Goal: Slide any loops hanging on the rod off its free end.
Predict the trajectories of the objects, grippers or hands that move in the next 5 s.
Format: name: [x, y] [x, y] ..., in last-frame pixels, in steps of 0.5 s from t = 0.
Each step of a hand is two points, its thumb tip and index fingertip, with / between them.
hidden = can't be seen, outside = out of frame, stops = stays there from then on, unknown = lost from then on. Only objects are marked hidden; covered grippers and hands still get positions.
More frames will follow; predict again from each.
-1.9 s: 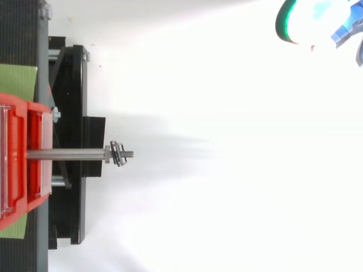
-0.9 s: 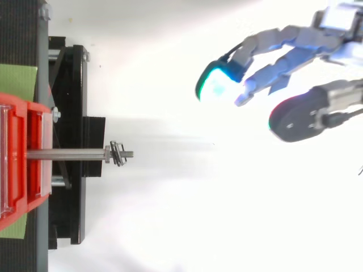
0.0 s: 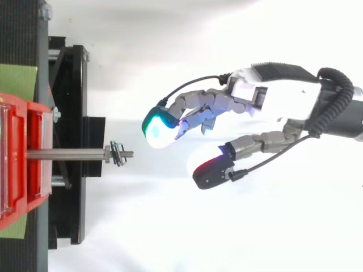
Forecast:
robot hand: [194, 168]/[157, 140] [184, 166]/[140, 124] [170, 165]/[125, 123] [159, 170]/[109, 130] [156, 169]/[105, 134] [155, 167]/[104, 137] [151, 162]/[99, 135] [144, 162]/[95, 136] [142, 172]/[97, 145] [139, 176]/[102, 154] [136, 174]/[107, 163]

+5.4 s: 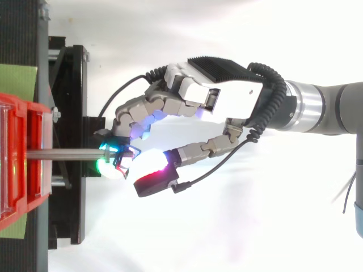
black rubber loops: [125, 159] [127, 160] [133, 160] [136, 159] [143, 162] [151, 157] [160, 150] [168, 143] [177, 156] [178, 164] [177, 169]
robot hand: [133, 173]/[111, 170] [135, 175]/[113, 172] [137, 173]/[118, 172] [139, 174]/[122, 172] [147, 175]/[132, 172] [156, 170]/[143, 168] [164, 163]/[155, 162] [172, 157]/[166, 156] [179, 171]/[168, 158] [180, 179]/[170, 164] [177, 181]/[173, 170]

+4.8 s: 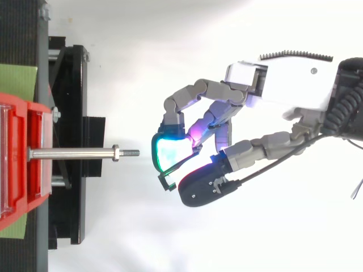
black rubber loops: [178, 168] [176, 171] [178, 172] [179, 171] [180, 171] [179, 168] [181, 167] [183, 164] [183, 168] [183, 167] [183, 163]
robot hand: [179, 182]/[172, 168] [175, 180]/[174, 173] [176, 182]/[175, 173] [176, 183]/[175, 173] [176, 185]/[175, 173] [172, 175]/[175, 173] [173, 177]/[179, 172] [170, 168]/[183, 175] [174, 181]/[177, 173] [176, 183]/[176, 170] [173, 178]/[177, 168]

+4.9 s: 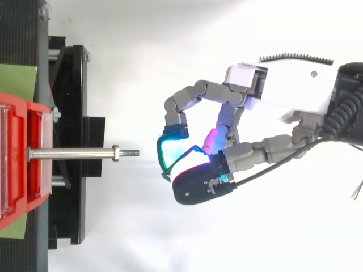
black rubber loops: [184, 164] [182, 161] [180, 158] [179, 155] [181, 156] [181, 159] [181, 161] [182, 168] [185, 172] [187, 178] [188, 191]
robot hand: [173, 178]/[177, 169] [172, 175]/[175, 166] [170, 172]/[173, 163] [168, 164]/[173, 163] [167, 163]/[175, 163] [166, 165]/[169, 165] [165, 168]/[174, 169] [167, 175]/[177, 176] [170, 181]/[180, 179] [173, 189]/[183, 184] [175, 206]/[180, 196]

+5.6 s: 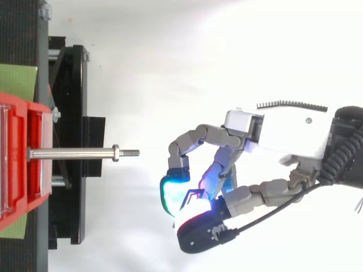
black rubber loops: [188, 207] [188, 207] [189, 202] [188, 200] [186, 204] [183, 203] [184, 204] [184, 208] [182, 206] [181, 204] [182, 203]
robot hand: [178, 227]/[177, 211] [175, 224]/[176, 213] [172, 216]/[182, 211] [171, 213]/[181, 209] [176, 224]/[177, 210] [169, 210]/[178, 212] [170, 213]/[177, 213] [174, 227]/[174, 214] [171, 217]/[173, 212] [169, 209]/[171, 209] [175, 221]/[170, 208]

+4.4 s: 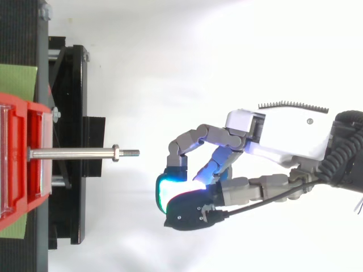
black rubber loops: [181, 205] [181, 204] [183, 199] [183, 198] [182, 197] [182, 196] [181, 196] [180, 191] [179, 189] [177, 188] [176, 188]
robot hand: [167, 206]/[171, 210] [176, 223]/[170, 209] [172, 213]/[171, 204] [171, 211]/[173, 204] [172, 211]/[176, 205] [172, 211]/[179, 206] [177, 215]/[173, 199] [176, 211]/[169, 192] [176, 211]/[167, 190] [175, 208]/[167, 190] [174, 203]/[168, 190]

